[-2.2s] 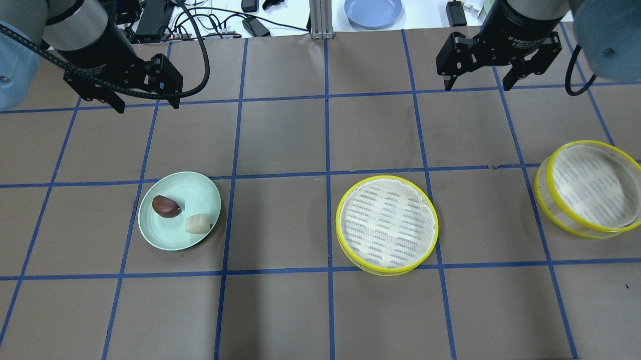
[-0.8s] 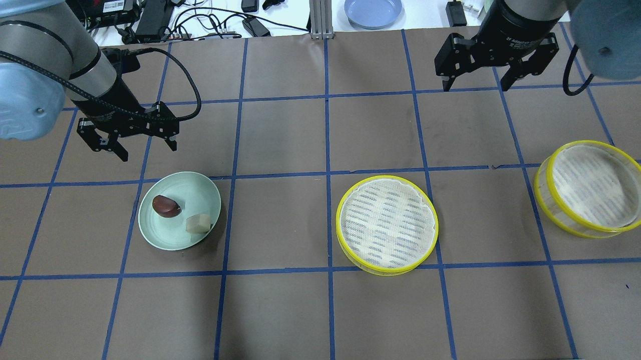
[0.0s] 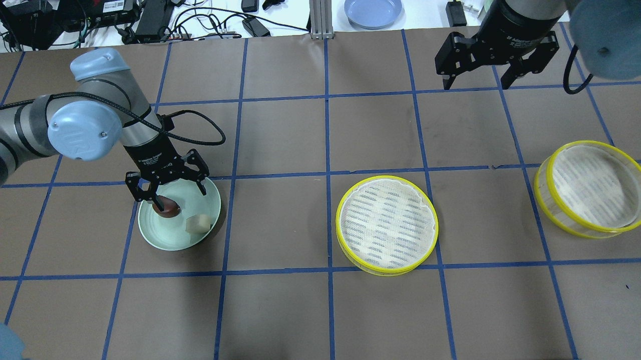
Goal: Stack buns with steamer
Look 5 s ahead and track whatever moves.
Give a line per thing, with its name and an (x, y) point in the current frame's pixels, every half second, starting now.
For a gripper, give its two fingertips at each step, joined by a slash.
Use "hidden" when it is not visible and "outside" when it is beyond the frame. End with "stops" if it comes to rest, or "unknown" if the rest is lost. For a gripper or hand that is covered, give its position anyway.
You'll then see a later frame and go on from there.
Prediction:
white bun: (198, 224) (198, 224) (199, 223) (206, 202) (214, 181) (237, 165) (308, 169) (344, 196) (355, 211) (368, 204) (361, 213)
yellow-rimmed steamer tray: (590, 189) (590, 189) (590, 189) (590, 189) (590, 189) (590, 189) (590, 189) (590, 189) (590, 189) (577, 170) (582, 162)
robot's left gripper: (164, 208)/(203, 193) (174, 221)/(211, 207) (181, 230)/(212, 218) (195, 229)/(204, 226) (190, 197)/(193, 195) (236, 165)/(239, 164) (315, 171)/(317, 169) (350, 201)/(352, 199) (359, 216)/(361, 214) (339, 217)/(366, 193) (270, 175)/(306, 156)
robot's right gripper: (447, 85)/(500, 85) (448, 87)/(501, 85) (445, 86)/(496, 85) (446, 75)/(498, 73) (476, 71)/(530, 71) (512, 65)/(567, 64) (599, 85)/outside (610, 136)/outside (603, 154)/(628, 149) (618, 156)/(621, 155) (633, 151)/(637, 151)

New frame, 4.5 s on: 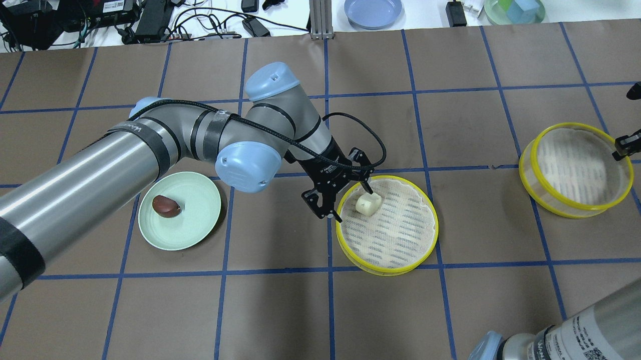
brown bun: (166, 206) (166, 206) (166, 206) (166, 206) (166, 206) (166, 206) (168, 206) (170, 206) (182, 185) (205, 159) (234, 144)
yellow-rimmed steamer tray: (387, 225) (387, 225) (387, 225) (387, 225) (387, 225) (387, 225) (387, 226) (388, 227) (389, 227) (389, 232) (390, 246)
yellow-rimmed steamer tray: (577, 170) (582, 162) (530, 169) (469, 179) (409, 188) (392, 206) (390, 213) stops
robot's left gripper: (341, 218)/(366, 194) (273, 177)/(308, 157) (186, 154)/(227, 145) (138, 167)/(178, 167) (142, 195)/(179, 195) (150, 200)/(185, 200) (154, 202)/(186, 203) (165, 202)/(177, 202) (176, 179)/(180, 179) (203, 149)/(206, 148) (227, 137)/(230, 135)
robot's right gripper: (618, 156)/(621, 155) (633, 152)/(637, 151) (592, 140)/(596, 140) (490, 150)/(494, 150) (449, 178)/(453, 178) (440, 199)/(444, 199) (442, 205)/(446, 204) (439, 203)/(447, 202) (428, 207)/(461, 203) (435, 217)/(457, 214) (441, 199)/(446, 198)

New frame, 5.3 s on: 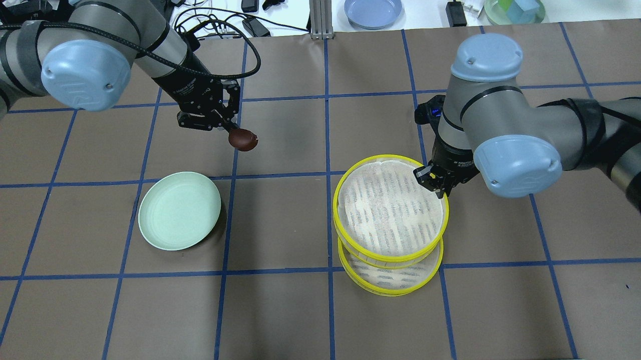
brown bun: (242, 139) (251, 141) (258, 143) (267, 141) (278, 143) stops
yellow-rimmed steamer tray: (391, 211) (395, 223) (398, 231) (397, 234) (396, 233) stops
robot's left gripper: (235, 133)/(238, 131) (245, 135)/(247, 133) (249, 136)/(252, 134) (259, 135)/(261, 133) (269, 137)/(271, 135) stops
robot's right gripper: (439, 195)/(443, 193) (439, 199)/(442, 197) (438, 202)/(441, 200) (437, 206)/(441, 204) (436, 207)/(439, 205) (436, 209)/(439, 207) (435, 208)/(438, 206) (431, 207)/(434, 206) (436, 208)/(439, 206) (435, 208)/(438, 206) (428, 216)/(450, 204)

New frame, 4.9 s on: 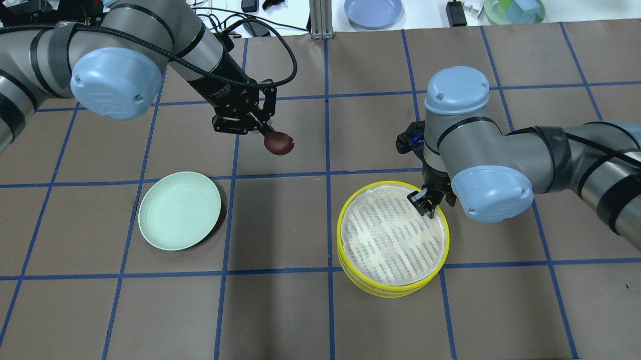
brown bun: (279, 143) (286, 145) (324, 161) (353, 198) (365, 235) stops
robot's left gripper: (270, 136)/(273, 134) (274, 137)/(276, 135) (313, 154)/(315, 152) (342, 190)/(345, 188) (353, 220)/(362, 214) (333, 206)/(371, 181) (269, 141)/(312, 123) (185, 111)/(231, 104) (127, 108)/(177, 107) (118, 116)/(169, 114) (119, 118)/(170, 117)
robot's right gripper: (430, 214)/(448, 203) (420, 199)/(457, 180) (420, 128)/(467, 114) (424, 74)/(478, 69) stops

